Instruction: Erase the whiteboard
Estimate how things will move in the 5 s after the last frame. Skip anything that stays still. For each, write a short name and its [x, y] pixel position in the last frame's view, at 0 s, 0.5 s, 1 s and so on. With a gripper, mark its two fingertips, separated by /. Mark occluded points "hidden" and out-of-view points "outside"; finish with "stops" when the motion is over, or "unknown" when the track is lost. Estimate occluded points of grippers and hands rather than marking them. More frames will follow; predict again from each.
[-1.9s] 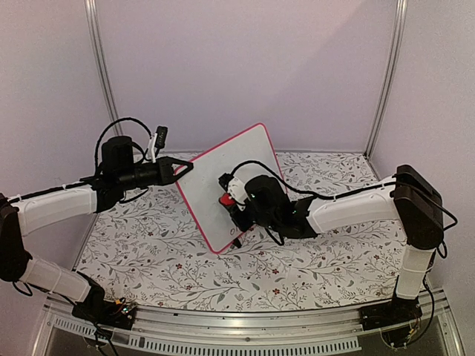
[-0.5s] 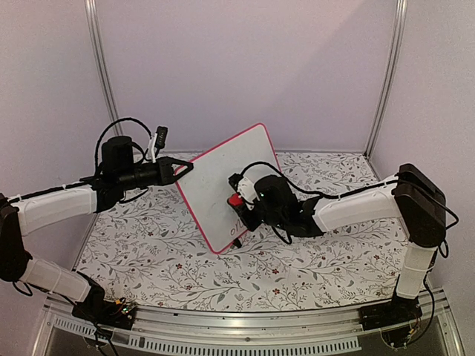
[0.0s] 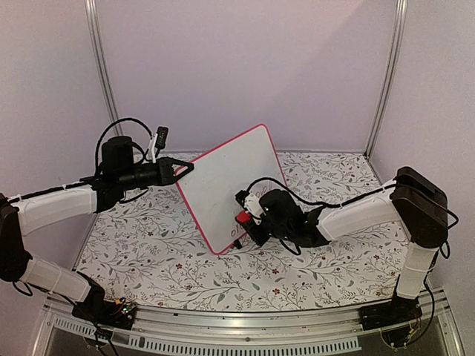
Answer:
red and black eraser: [244, 220] [234, 202] [219, 201] [219, 216] [215, 224] [209, 221] [211, 212] [218, 195] [227, 179] [238, 173] [232, 183]
robot's right gripper: [244, 223]/[249, 219] [231, 199]/[237, 195] [227, 215]/[232, 210] [214, 207]/[219, 202] [221, 231]/[225, 225] [210, 222]/[214, 216] [211, 215]/[216, 209] [216, 200]/[221, 195] [227, 181]/[232, 177] [242, 173]/[247, 169] [229, 188]/[234, 183]

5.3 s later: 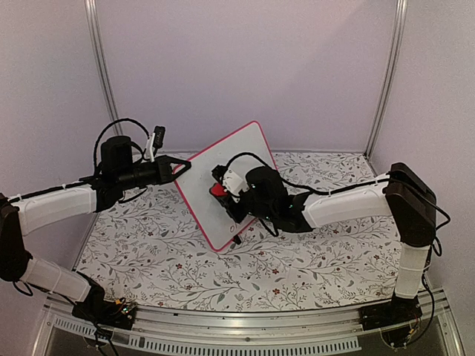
red and black eraser: [220, 194] [229, 198] [239, 203] [244, 200] [248, 194] [251, 188] [254, 200] [257, 206] [257, 207] [252, 188] [257, 201]
robot's right gripper: [217, 199]/[222, 194] [223, 199]/[228, 195] [237, 201]/[242, 197] [246, 214]/[250, 210] [248, 216]/[253, 212] [250, 192]/[256, 188] [255, 205]/[260, 202] [256, 209]/[261, 206] [258, 213]/[263, 209] [251, 188]/[256, 185] [256, 203]/[261, 200]

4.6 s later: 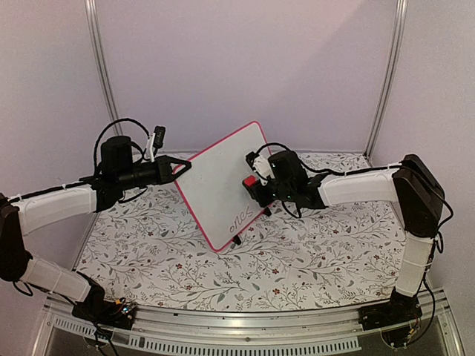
red and black eraser: [251, 185] [258, 204] [260, 209] [255, 183] [261, 196] [263, 199] [262, 187] [264, 189] [266, 194] [264, 185] [267, 190]
robot's right gripper: [251, 188]/[256, 185] [258, 207]/[263, 204] [260, 212]/[265, 209] [255, 185]/[260, 183] [260, 200]/[265, 197] [263, 206]/[268, 203] [261, 185]/[266, 183] [264, 194]/[269, 192] [266, 200]/[271, 198] [262, 180]/[267, 178] [268, 200]/[273, 198]

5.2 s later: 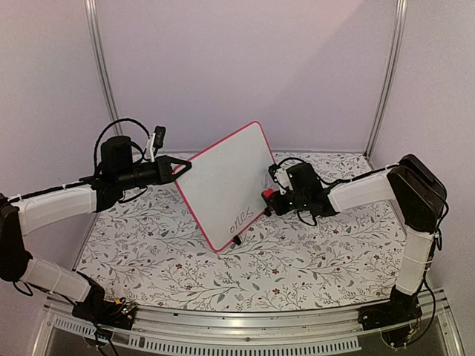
red and black eraser: [269, 197] [264, 181] [265, 174] [269, 184] [273, 195] [274, 196] [275, 197] [270, 178] [268, 168] stops
robot's right gripper: [268, 200]/[273, 198] [264, 181]/[269, 179] [264, 177]/[269, 175] [268, 187]/[273, 185] [272, 198]/[277, 196] [273, 199]/[278, 197] [275, 199]/[280, 198] [268, 169]/[273, 168] stops

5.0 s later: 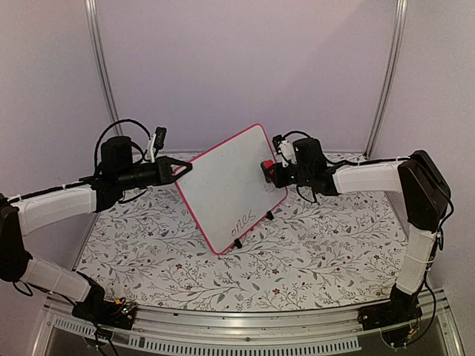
red and black eraser: [268, 170] [269, 174] [270, 178] [274, 188] [276, 196] [267, 183] [269, 190] [272, 200] [268, 181] [276, 200] [277, 192]
robot's right gripper: [267, 172]/[272, 171] [267, 177]/[272, 175] [268, 180]/[273, 179] [272, 191]/[277, 189] [274, 199]/[279, 197] [266, 190]/[271, 188] [265, 190]/[270, 188] [272, 208]/[277, 206] [267, 182]/[272, 180] [275, 201]/[280, 199] [277, 196]/[282, 194]

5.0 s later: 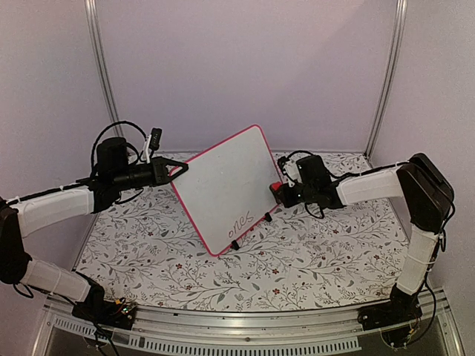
red and black eraser: [277, 191] [277, 186] [280, 202] [276, 160] [277, 187] [265, 172] [259, 188] [257, 210] [253, 215] [256, 211] [259, 206]
robot's left gripper: [187, 167]/[187, 167] [187, 167]/[187, 167] [187, 167]/[187, 167] [188, 167]/[188, 167] [187, 167]/[188, 167] [187, 167]/[187, 167] [187, 167]/[187, 167] [188, 168]/[188, 168] [188, 168]/[188, 168] [193, 159]/[193, 159] [193, 165]/[193, 165]
robot's right gripper: [277, 193]/[281, 191] [275, 189]/[280, 187] [280, 203]/[284, 202] [274, 162]/[279, 161] [274, 190]/[279, 189] [261, 175]/[266, 173] [255, 193]/[260, 191] [255, 216]/[259, 212] [251, 220]/[256, 216] [256, 215]/[260, 211] [258, 209]/[264, 205]

